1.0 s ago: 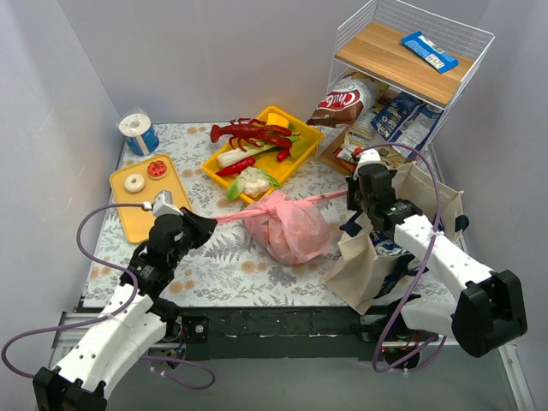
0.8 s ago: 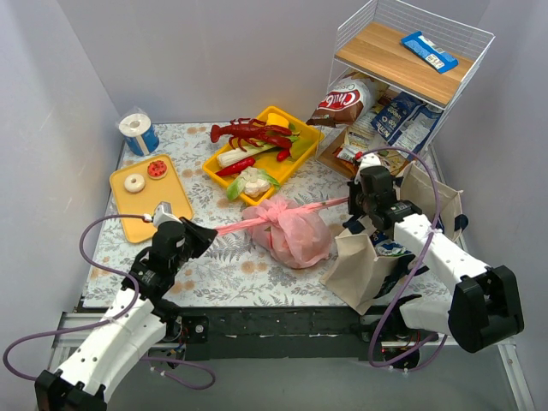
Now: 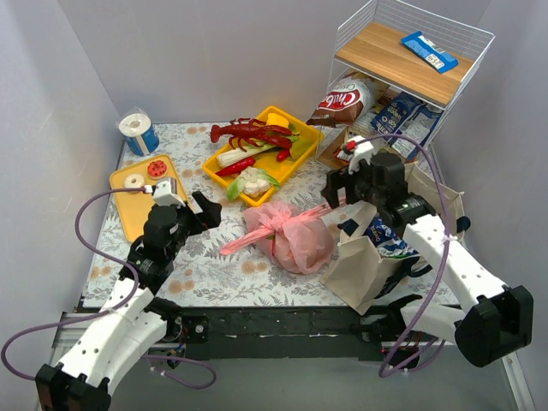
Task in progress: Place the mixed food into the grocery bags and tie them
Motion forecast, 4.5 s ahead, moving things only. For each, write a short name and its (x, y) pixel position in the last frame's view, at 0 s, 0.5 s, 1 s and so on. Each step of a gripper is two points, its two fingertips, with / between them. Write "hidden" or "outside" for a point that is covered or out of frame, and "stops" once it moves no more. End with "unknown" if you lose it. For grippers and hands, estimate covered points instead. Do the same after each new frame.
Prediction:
pink plastic bag: (291, 237) (294, 220) (296, 202) (319, 173) (348, 190) (376, 208) (391, 218) (385, 217) stops
robot's left gripper: (192, 211)/(220, 204) (211, 200)/(234, 187) (207, 201)/(231, 188) (247, 175)/(273, 177) (304, 187)/(327, 199) (293, 190)/(317, 198) (282, 192)/(307, 197) (262, 190)/(289, 188) (217, 188)/(243, 175) (179, 165)/(210, 153)
robot's right gripper: (322, 191)/(346, 179) (275, 234)/(292, 212) (281, 221)/(281, 221) (357, 137)/(357, 137) (426, 177)/(426, 177) (393, 216)/(393, 216) (405, 227)/(405, 227) (388, 213)/(412, 224) (385, 183)/(415, 187) (355, 156)/(384, 151)

